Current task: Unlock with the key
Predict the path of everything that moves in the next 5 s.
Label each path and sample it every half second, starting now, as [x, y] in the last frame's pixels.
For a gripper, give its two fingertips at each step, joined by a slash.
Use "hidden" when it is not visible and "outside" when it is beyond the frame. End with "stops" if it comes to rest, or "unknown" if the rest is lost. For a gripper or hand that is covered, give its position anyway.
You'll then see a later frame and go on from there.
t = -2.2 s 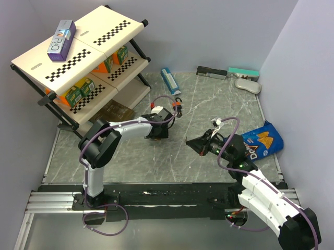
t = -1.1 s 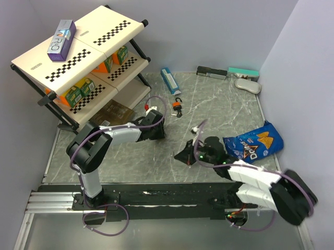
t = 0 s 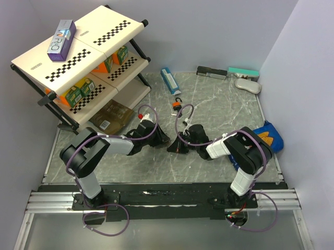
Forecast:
brass padlock: [166, 140] [167, 140] [167, 141] [167, 141] [168, 142] [169, 142] [170, 143] [169, 139] [169, 134] stops
small silver key: [168, 147] [167, 147] [167, 146] [168, 146] [168, 145] hidden hidden hidden [171, 139] stops
robot's left gripper: [164, 141]/[169, 139] [164, 141]/[169, 139] [164, 141]/[169, 139] [164, 141]/[169, 139] [165, 141]/[170, 139] [165, 141]/[171, 140] [167, 143]/[172, 141] [167, 142]/[172, 140] [167, 134]/[171, 133] [169, 134]/[173, 134] [170, 136]/[174, 137]
robot's right gripper: [168, 149]/[168, 149] [167, 148]/[167, 148] [168, 147]/[168, 147] [168, 147]/[168, 147] [169, 146]/[169, 146] [169, 144]/[169, 144] [171, 145]/[171, 145] [170, 144]/[170, 144] [171, 137]/[171, 137] [172, 138]/[172, 138] [173, 140]/[173, 140]

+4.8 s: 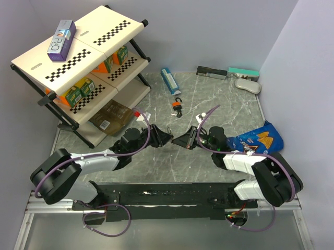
brass padlock: [170, 134] [171, 134] [171, 136] [171, 136] [171, 136] [171, 135] [173, 132] [174, 129] [176, 132] stops
robot's left gripper: [169, 136]/[173, 136] [171, 133]/[176, 133] [169, 138]/[174, 137] [170, 139]/[175, 138] [169, 139]/[174, 138] [169, 138]/[174, 137] [171, 138]/[171, 138] [172, 140]/[177, 140] [169, 129]/[181, 127] [175, 130]/[181, 129] [176, 131]/[182, 130]

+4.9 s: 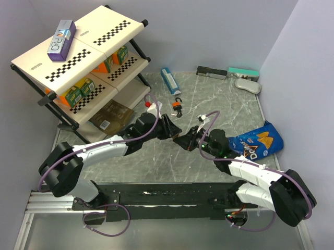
robot's left gripper: [176, 131]/[181, 131] [177, 131]/[182, 130] [178, 131]/[182, 130] [176, 135]/[184, 134] stops

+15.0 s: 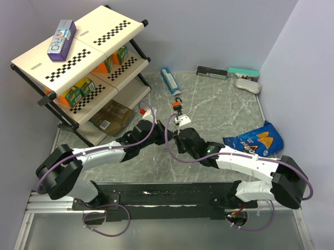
brass padlock: [175, 134] [175, 133] [172, 131] [169, 146] [168, 148] [168, 145] [168, 141] [166, 136] [166, 149] [166, 154] [165, 151]
small silver key: hidden hidden [172, 140] [167, 154] [165, 156] [165, 153] [166, 148] [164, 144] [163, 157] [162, 161] [161, 158]
robot's left gripper: [175, 135]/[176, 135] [177, 135]/[177, 135] [170, 132]/[170, 132] [166, 147]/[167, 147] [165, 148]/[165, 148] [164, 145]/[164, 145] [166, 141]/[166, 141] [165, 136]/[165, 136] [164, 150]/[164, 150] [164, 154]/[164, 154] [162, 149]/[162, 149]
robot's right gripper: [177, 141]/[177, 141] [175, 142]/[179, 141] [181, 134]/[191, 129] [171, 136]/[178, 129] [164, 143]/[169, 136] [167, 139]/[167, 139] [169, 133]/[169, 133] [171, 127]/[179, 126] [172, 138]/[175, 130] [168, 150]/[167, 140] [167, 148]/[167, 144]

